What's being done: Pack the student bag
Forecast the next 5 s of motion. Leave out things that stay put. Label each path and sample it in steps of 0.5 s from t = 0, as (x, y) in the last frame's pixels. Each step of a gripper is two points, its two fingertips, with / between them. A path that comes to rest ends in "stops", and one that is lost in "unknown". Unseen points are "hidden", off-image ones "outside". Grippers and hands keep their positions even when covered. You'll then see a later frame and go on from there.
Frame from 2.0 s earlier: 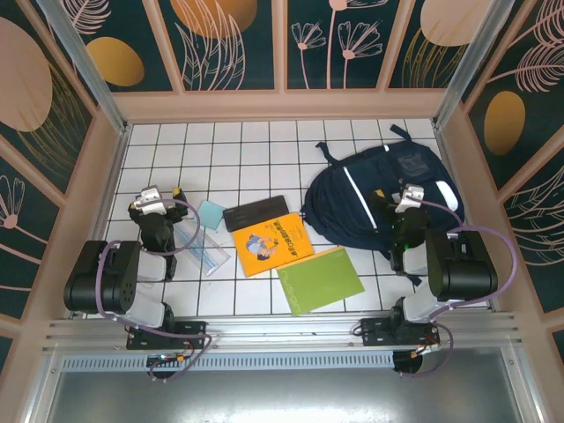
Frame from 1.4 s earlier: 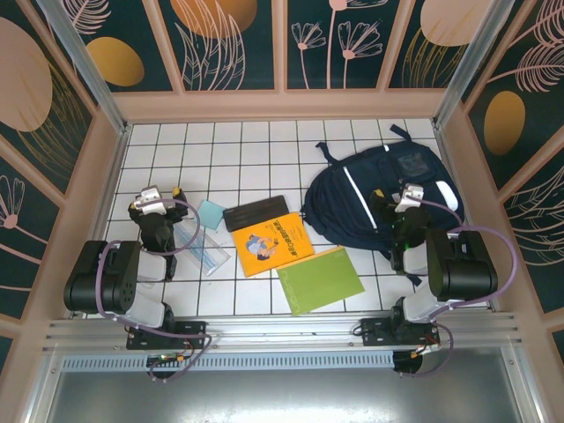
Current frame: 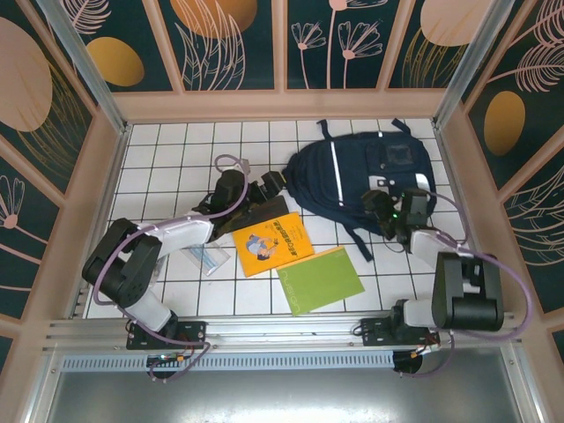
navy backpack: (361, 182) (347, 163) (347, 163) (346, 165) (344, 166) (342, 161) (337, 155) (333, 153) (332, 155) (334, 155) (337, 153)
left gripper: (273, 176)/(281, 189) (276, 174)/(285, 188) (300, 164)/(311, 176) (299, 167)/(308, 175) (298, 167)/(306, 174) (305, 170)/(309, 177) (316, 182)/(317, 189) (321, 193)/(321, 198) (316, 191)/(316, 196) (309, 191)/(309, 196) (300, 192)/(300, 198)
right gripper: (364, 197)/(376, 220) (335, 177)/(348, 200) (366, 191)/(382, 219) (339, 199)/(353, 225) (337, 189)/(347, 210) (336, 173)/(343, 192) (333, 164)/(338, 180) (330, 163)/(335, 177) (330, 164)/(336, 178) (334, 164)/(340, 177) (341, 162)/(346, 173)

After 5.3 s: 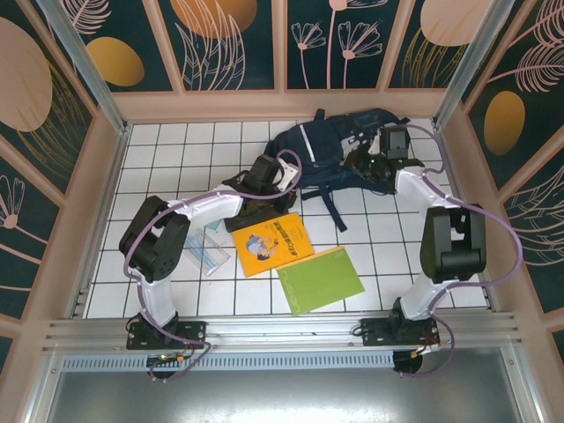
navy backpack: (339, 152) (337, 155) (336, 157) (337, 157) (337, 158) (351, 159) (353, 164) (352, 167) (352, 165) (351, 163) (346, 161)
left gripper: (294, 193)/(294, 198) (316, 199)/(316, 203) (316, 200)/(316, 205) (302, 199)/(302, 203) (280, 189)/(280, 193) (298, 197)/(298, 202) (323, 206)/(322, 211) (334, 210)/(333, 215) (332, 210)/(331, 215) (317, 200)/(317, 205) (304, 194)/(304, 198)
right gripper: (345, 161)/(350, 171) (350, 172)/(365, 193) (346, 180)/(363, 204) (338, 187)/(351, 207) (337, 187)/(345, 202) (362, 182)/(367, 192) (378, 175)/(386, 194) (367, 184)/(376, 213) (353, 200)/(360, 227) (362, 204)/(370, 220) (378, 196)/(385, 209)

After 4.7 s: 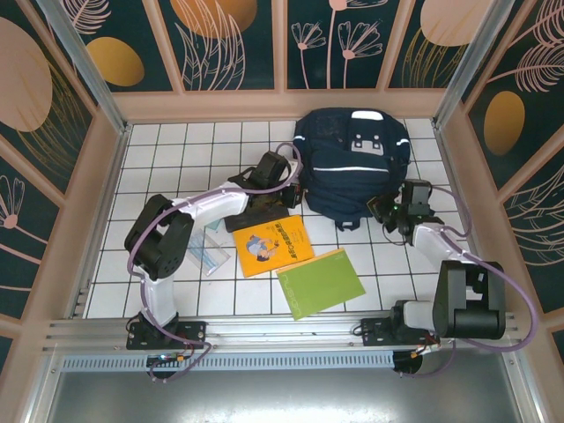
navy backpack: (352, 163) (343, 160) (332, 154) (327, 156) (321, 158) (311, 160) stops
green notebook: (321, 283) (321, 283) (321, 283) (321, 283) (321, 283) (321, 283) (321, 283) (321, 283) (321, 283) (317, 283) (303, 266)
orange illustrated book: (272, 245) (272, 245) (272, 245) (272, 245) (272, 245) (272, 245) (272, 245) (272, 245) (272, 245) (271, 245) (256, 241)
black pencil case: (256, 215) (256, 215) (256, 215) (256, 215) (256, 215) (256, 215) (256, 215) (256, 215) (256, 215) (253, 215) (243, 208)
left gripper: (305, 190)/(305, 195) (303, 197)/(303, 201) (312, 196)/(311, 203) (290, 182)/(291, 193) (271, 168)/(273, 182) (274, 162)/(276, 173) (302, 182)/(302, 193) (308, 197)/(307, 207) (310, 201)/(308, 211) (307, 204)/(304, 214) (295, 216)/(292, 226)
right gripper: (369, 203)/(378, 219) (384, 191)/(390, 203) (396, 163)/(398, 177) (387, 167)/(392, 180) (374, 172)/(382, 184) (346, 180)/(359, 197) (344, 213)/(365, 231) (330, 254)/(364, 278) (325, 273)/(362, 300) (324, 267)/(359, 295) (318, 234)/(342, 256)

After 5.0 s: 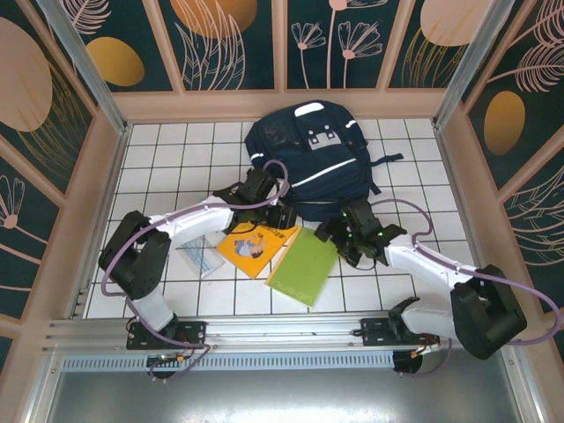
green notebook: (303, 266) (298, 260) (289, 258) (299, 245) (308, 232) (314, 221) (315, 215) (317, 177) (318, 154) (338, 149) (362, 147)
orange illustrated book: (256, 241) (256, 241) (248, 239) stops
black pencil case: (243, 208) (238, 204) (228, 202) stops
left gripper: (295, 216)/(292, 226) (292, 232)/(288, 244) (289, 236)/(287, 248) (292, 221)/(290, 231) (294, 206)/(293, 214) (297, 199)/(296, 206) (298, 204)/(297, 210) (300, 171)/(299, 176) (299, 155)/(295, 164) (304, 151)/(302, 161) (310, 150)/(312, 160)
right gripper: (318, 234)/(342, 256) (314, 234)/(335, 253) (314, 235)/(326, 248) (322, 223)/(330, 235) (331, 211)/(334, 222) (337, 201)/(338, 211) (338, 195)/(340, 203) (334, 189)/(349, 206) (323, 183)/(337, 209) (339, 177)/(348, 198) (363, 170)/(367, 184)

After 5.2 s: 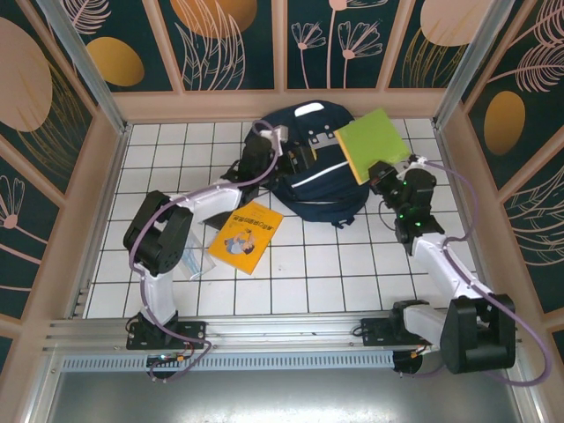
green notebook: (372, 146) (405, 159) (403, 163) (413, 169) (389, 180) (344, 163) (318, 147) (313, 146) (314, 148) (315, 148) hidden
left gripper: (313, 150)/(316, 160) (338, 181)/(331, 192) (337, 189)/(332, 197) (331, 173)/(329, 178) (325, 139)/(324, 144) (327, 137)/(327, 142) (328, 135)/(327, 140) (328, 132)/(328, 138) (330, 129)/(330, 137) (312, 135)/(313, 146) (264, 173)/(266, 185)
right gripper: (372, 167)/(375, 179) (400, 178)/(403, 188) (400, 183)/(402, 192) (407, 189)/(410, 198) (390, 198)/(393, 207) (352, 180)/(355, 189) (328, 165)/(331, 175) (329, 162)/(334, 180) (340, 164)/(351, 189) (320, 192)/(338, 211) (277, 222)/(294, 235)

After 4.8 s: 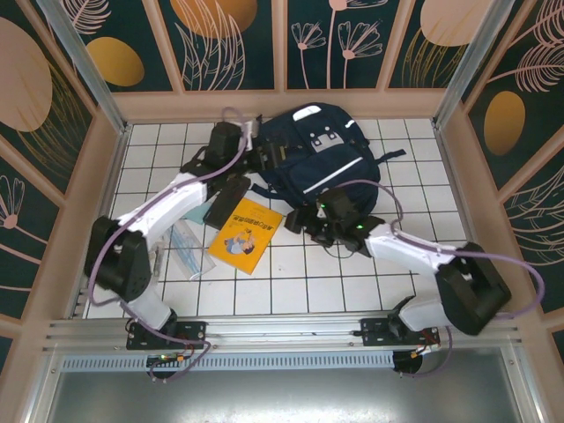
orange illustrated book: (246, 235) (246, 235) (248, 236) (248, 237) (249, 237) (251, 236) (262, 229) (273, 215) (292, 188) (294, 174) (293, 174)
left gripper: (282, 148)/(285, 160) (238, 211)/(237, 224) (233, 219)/(230, 231) (232, 223)/(229, 235) (232, 227)/(228, 240) (234, 231)/(229, 243) (244, 232)/(240, 242) (256, 211)/(255, 220) (269, 172)/(271, 182) (282, 172)/(281, 178) (280, 172)/(279, 178)
right gripper: (287, 220)/(305, 236) (263, 224)/(277, 234) (260, 220)/(275, 231) (261, 220)/(276, 231) (262, 220)/(276, 231) (264, 220)/(277, 230) (264, 217)/(277, 228) (275, 211)/(285, 219) (296, 186)/(305, 193) (301, 173)/(310, 180) (301, 169)/(322, 182)

